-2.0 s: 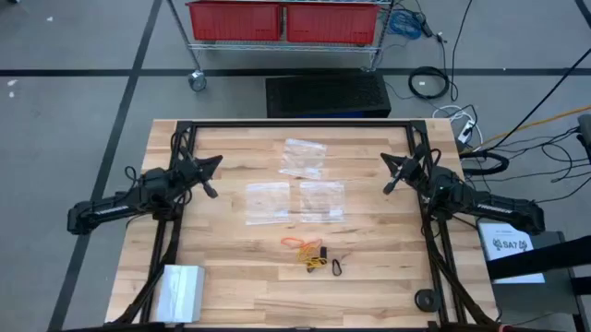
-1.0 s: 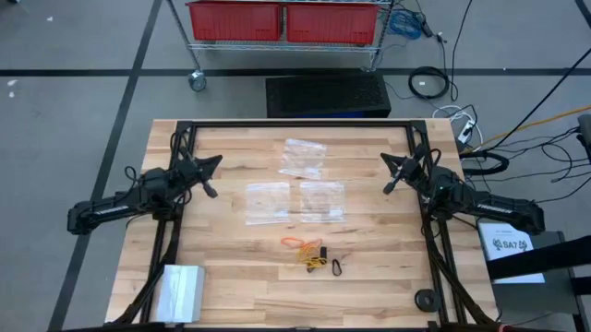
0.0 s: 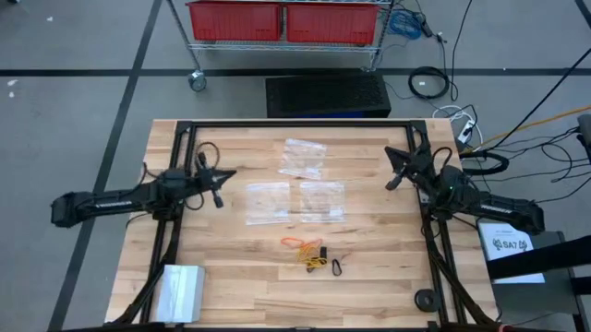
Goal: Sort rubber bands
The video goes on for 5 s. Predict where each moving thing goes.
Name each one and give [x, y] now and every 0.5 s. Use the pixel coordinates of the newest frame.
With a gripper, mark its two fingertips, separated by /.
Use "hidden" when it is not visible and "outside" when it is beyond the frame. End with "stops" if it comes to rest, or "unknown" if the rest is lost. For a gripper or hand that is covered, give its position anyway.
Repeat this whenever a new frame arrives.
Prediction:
robot's left gripper: [238, 174]/[238, 174] [261, 175]/[261, 175] [282, 169]/[282, 172] [280, 167]/[279, 174] [280, 173]/[280, 173] [283, 169]/[283, 169] [284, 166]/[284, 166] [284, 162]/[284, 162] [284, 171]/[284, 176] [295, 173]/[294, 181] [295, 177]/[295, 177]
robot's right gripper: [385, 147]/[385, 147] [375, 157]/[375, 157] [370, 162]/[371, 160] [369, 161]/[372, 158] [369, 161]/[371, 158] [359, 165]/[360, 161] [327, 170]/[330, 164] [311, 180]/[314, 170] [312, 179]/[315, 168] [316, 180]/[319, 169] [319, 180]/[322, 169]

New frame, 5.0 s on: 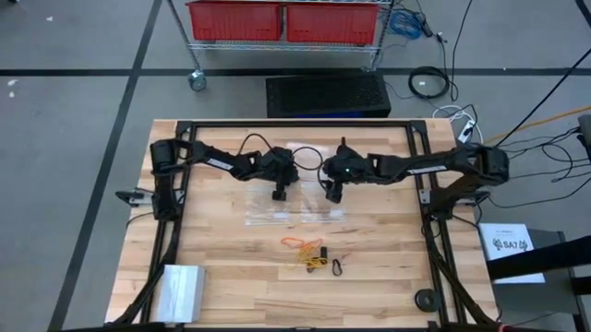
robot's left gripper: [295, 178]/[295, 178] [296, 168]/[296, 168] [300, 169]/[300, 169] [303, 162]/[303, 163] [289, 146]/[289, 149] [287, 155]/[286, 159] [290, 158]/[290, 162] [293, 158]/[293, 160] [293, 163]/[293, 163] stops
robot's right gripper: [319, 180]/[322, 169] [315, 179]/[318, 168] [311, 173]/[315, 162] [312, 166]/[312, 166] [314, 166]/[314, 166] [318, 162]/[318, 162] [317, 162]/[317, 162] [316, 165]/[316, 165] [313, 166]/[315, 159] [293, 167]/[295, 158] [293, 163]/[293, 162]

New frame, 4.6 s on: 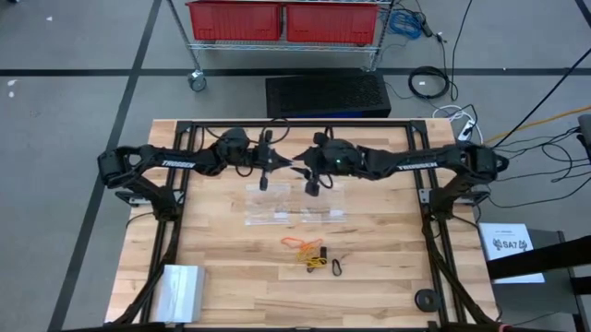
robot's right gripper: [291, 167]/[293, 159] [295, 164]/[295, 163] [314, 171]/[314, 171] [330, 176]/[330, 174] [315, 167]/[315, 164] [310, 162]/[310, 162] stops

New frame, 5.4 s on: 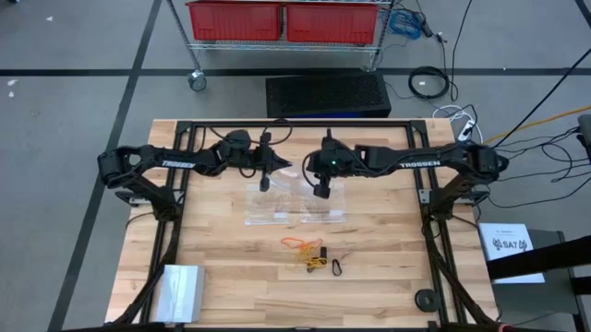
robot's right gripper: [307, 170]/[307, 170] [307, 169]/[307, 169] [308, 169]/[308, 169] [307, 170]/[307, 170] [304, 173]/[304, 173] [305, 167]/[305, 167] [300, 173]/[300, 173] [299, 167]/[299, 167] [298, 179]/[298, 179] [289, 181]/[291, 175] [299, 179]/[300, 177]

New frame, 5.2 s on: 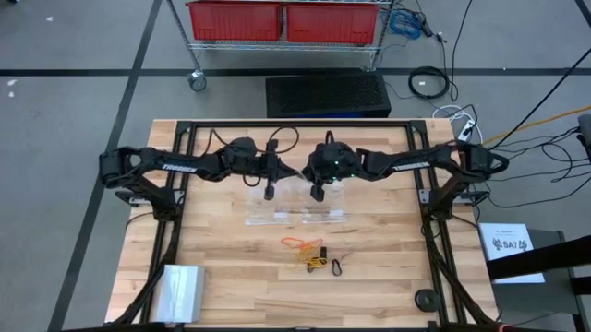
yellow rubber band: [307, 254] [307, 254] [307, 254] [307, 254] [307, 254] [307, 254] [308, 252] [310, 241] [312, 204] [315, 192] [317, 180]
robot's right gripper: [297, 176]/[297, 175] [294, 184]/[295, 176] [306, 176]/[308, 165] [323, 216]/[323, 205] [314, 248]/[314, 238] [314, 250]/[314, 245] [314, 244]/[314, 244] [312, 227]/[312, 227] [312, 187]/[312, 187] [315, 166]/[315, 166] [319, 162]/[319, 162]

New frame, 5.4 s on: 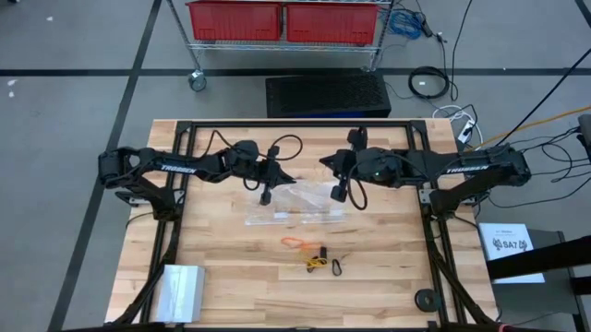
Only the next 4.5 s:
yellow rubber band: [319, 171] [320, 171] [322, 169] [315, 181] [313, 187] stops
robot's right gripper: [321, 160]/[321, 160] [322, 160]/[322, 160] [323, 158]/[323, 158] [315, 173]/[315, 173] [311, 182]/[311, 182] [310, 181]/[310, 181] [309, 181]/[312, 173] [339, 183]/[342, 175] [337, 185]/[340, 178] [333, 185]/[334, 181]

